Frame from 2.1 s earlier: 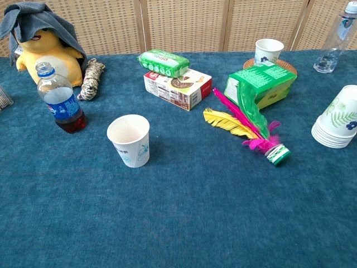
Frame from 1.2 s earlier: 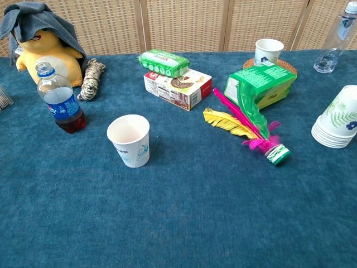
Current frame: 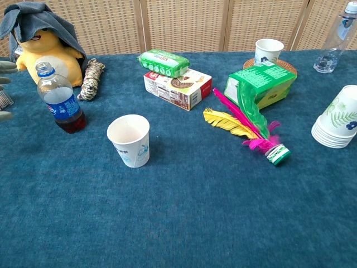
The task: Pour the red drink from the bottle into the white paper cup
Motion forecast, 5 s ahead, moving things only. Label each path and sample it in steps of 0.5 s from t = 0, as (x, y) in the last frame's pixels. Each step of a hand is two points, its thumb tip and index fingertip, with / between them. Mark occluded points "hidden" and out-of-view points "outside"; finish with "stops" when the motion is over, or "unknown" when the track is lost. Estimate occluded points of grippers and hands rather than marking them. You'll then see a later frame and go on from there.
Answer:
blue-labeled bottle of red drink: (61, 102) (61, 102) (61, 102) (61, 102) (62, 101) (60, 99) (56, 95) (47, 83) (46, 83) (50, 92) (53, 93)
five-fingered robot hand: (11, 115)/(16, 65) (35, 113)/(39, 65) (52, 114)/(54, 68) (62, 112)/(62, 68) (69, 110)/(69, 67) (70, 104)/(71, 71) (68, 96)/(71, 76) (59, 88)/(68, 68) (58, 95)/(72, 74) (59, 110)/(78, 90) (63, 114)/(84, 92)

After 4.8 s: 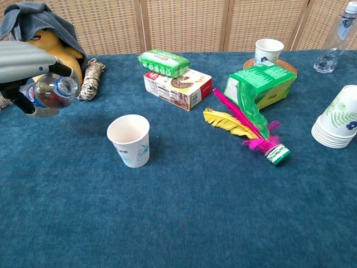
blue-labeled bottle of red drink: (48, 92) (61, 94) (70, 92) (80, 95) (83, 96) (86, 95) (87, 91) (91, 91) (91, 94) (83, 92) (70, 88)
five-fingered robot hand: (57, 112)/(78, 92) (70, 116)/(94, 92) (76, 112)/(101, 86) (84, 115)/(111, 89) (85, 114)/(114, 90) (86, 112)/(116, 90) (85, 106)/(118, 86) (89, 106)/(123, 88) (91, 111)/(122, 89) (89, 110)/(111, 83) (82, 100)/(94, 81)

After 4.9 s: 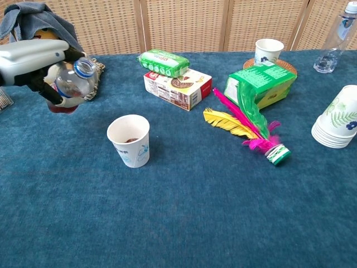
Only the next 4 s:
blue-labeled bottle of red drink: (71, 85) (64, 96) (68, 95) (78, 100) (73, 104) stops
five-fingered robot hand: (83, 100)/(96, 80) (76, 101)/(84, 83) (79, 98)/(85, 80) (88, 102)/(93, 84) (81, 109)/(88, 83) (74, 109)/(76, 69) (54, 109)/(54, 65) outside outside

